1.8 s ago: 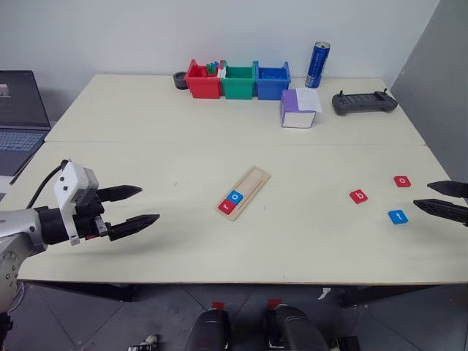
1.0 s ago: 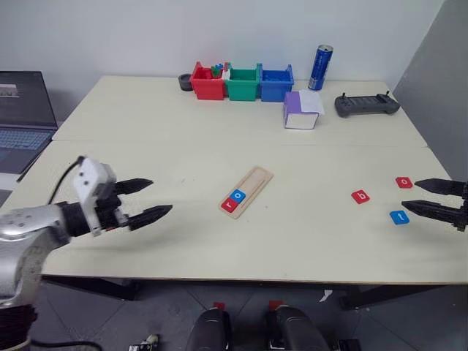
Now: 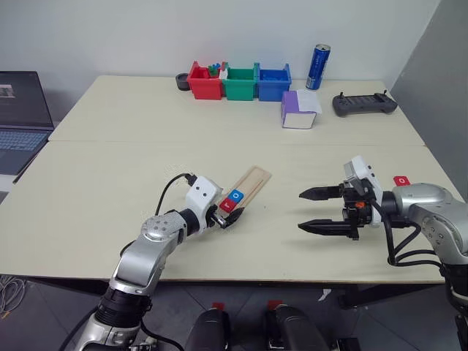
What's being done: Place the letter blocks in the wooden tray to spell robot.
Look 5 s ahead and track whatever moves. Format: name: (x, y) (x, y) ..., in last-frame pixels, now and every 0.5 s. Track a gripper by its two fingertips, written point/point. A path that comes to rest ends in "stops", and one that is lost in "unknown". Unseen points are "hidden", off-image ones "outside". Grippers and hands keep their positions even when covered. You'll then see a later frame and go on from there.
wooden tray: (244, 193) (244, 193) (244, 193) (250, 196) (266, 205) (282, 213) (286, 219) stops
red letter r block: (227, 206) (228, 206) (228, 206) (232, 206) (242, 208) (252, 211) (257, 215) stops
blue letter o block: (235, 197) (236, 196) (236, 196) (242, 198) (255, 204) (268, 210) (273, 215) (274, 219) stops
left gripper: (221, 193)/(244, 208) (221, 195)/(245, 210) (221, 197)/(245, 212) (228, 198)/(248, 214) (243, 200)/(254, 220) (258, 201)/(260, 226) (263, 205)/(264, 231) (264, 209)/(266, 235) (260, 201)/(260, 230) (222, 185)/(224, 216) (190, 183)/(193, 215)
right gripper: (298, 195)/(297, 225) (297, 195)/(295, 225) (295, 195)/(293, 225) (303, 200)/(299, 228) (326, 211)/(320, 238) (349, 222)/(340, 248) (352, 218)/(341, 244) (350, 216)/(339, 242) (354, 214)/(343, 239) (378, 203)/(362, 227) (405, 190)/(385, 211)

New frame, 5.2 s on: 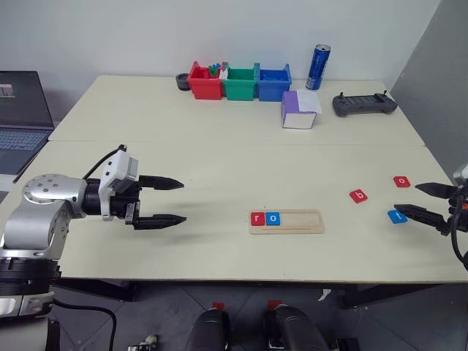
red letter b block: (358, 196) (358, 196) (358, 196) (358, 196) (358, 196) (358, 196) (356, 201) (353, 214) (352, 222) stops
left gripper: (184, 186)/(187, 218) (188, 186)/(192, 219) (197, 179)/(203, 214) (200, 180)/(207, 215) (198, 188)/(204, 222) (197, 191)/(202, 225) (196, 190)/(201, 224) (199, 186)/(203, 219) (201, 184)/(204, 216) (202, 190)/(205, 224) (202, 198)/(206, 233)
right gripper: (415, 186)/(393, 205) (410, 187)/(386, 203) (402, 184)/(377, 200) (392, 185)/(368, 199) (384, 187)/(361, 199) (369, 188)/(349, 197) (363, 196)/(347, 202) (359, 209)/(343, 214) (363, 208)/(340, 216) (366, 197)/(356, 221) (350, 210)/(355, 234)

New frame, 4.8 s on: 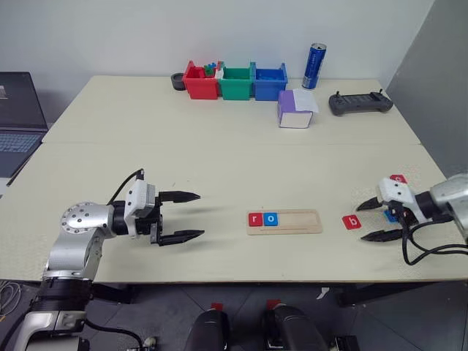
red letter b block: (352, 222) (348, 219) (335, 209) (299, 213) (285, 217) (284, 218) (283, 219) (283, 216) stops
right gripper: (355, 210)/(360, 238) (343, 211)/(347, 227) (331, 202)/(333, 217) (297, 205)/(297, 220) (282, 209)/(282, 225) (281, 210)/(281, 226) (280, 211)/(280, 226) (279, 207)/(282, 230) (283, 199)/(286, 228) (284, 210)/(285, 224) (280, 220)/(280, 224)

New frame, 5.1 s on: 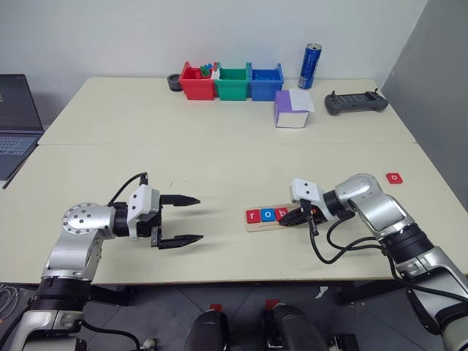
left gripper: (201, 202)/(204, 236) (201, 201)/(204, 236) (200, 199)/(204, 234) (198, 198)/(203, 233) (198, 195)/(201, 229) (200, 196)/(203, 231) (208, 195)/(210, 229) (209, 196)/(211, 230) (210, 197)/(211, 232) (209, 197)/(211, 232) (203, 198)/(206, 233)
right gripper: (279, 221)/(279, 224) (279, 218)/(278, 221) (283, 210)/(283, 213) (286, 208)/(285, 211) (296, 208)/(295, 211) (340, 185)/(340, 188) (412, 177)/(391, 185) (439, 176)/(410, 179) (435, 178)/(405, 180) (415, 174)/(387, 178) (405, 176)/(380, 180)

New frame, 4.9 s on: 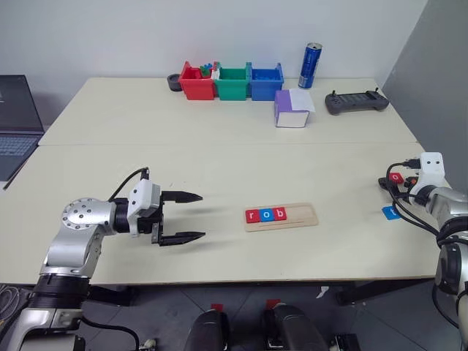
red letter o block: (396, 178) (394, 178) (362, 192) (348, 204) (347, 208) (347, 208) (346, 209) (324, 207) (305, 208) (297, 211) (293, 211)
left gripper: (203, 198)/(206, 233) (200, 197)/(203, 232) (207, 191)/(208, 226) (210, 191)/(209, 225) (208, 196)/(208, 231) (204, 201)/(205, 236) (199, 204)/(202, 239) (202, 200)/(205, 235) (205, 199)/(207, 235) (204, 202)/(206, 238) (203, 205)/(205, 240)
right gripper: (406, 176)/(379, 180) (402, 176)/(387, 179) (370, 191)/(355, 195) (360, 199)/(338, 205) (360, 192)/(347, 210) (353, 192)/(351, 218) (345, 201)/(346, 222) (324, 200)/(326, 215) (304, 201)/(307, 216) (297, 203)/(299, 218) (293, 203)/(296, 218)

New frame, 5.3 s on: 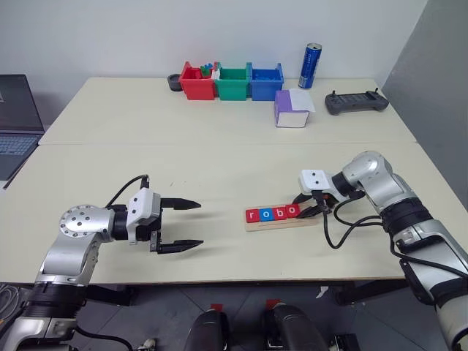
left gripper: (202, 205)/(204, 241) (201, 204)/(204, 240) (201, 203)/(204, 239) (199, 204)/(203, 240) (199, 203)/(202, 238) (198, 203)/(202, 238) (198, 203)/(202, 238) (198, 203)/(202, 238) (198, 202)/(201, 238) (203, 200)/(205, 236) (211, 198)/(213, 234)
right gripper: (292, 203)/(295, 217) (290, 195)/(292, 206) (287, 185)/(288, 193) (286, 197)/(286, 199) (288, 203)/(289, 205) (288, 203)/(288, 205) (289, 204)/(289, 206) (290, 206)/(290, 208) (316, 197)/(316, 199) (381, 194)/(370, 199) (427, 207)/(399, 216)

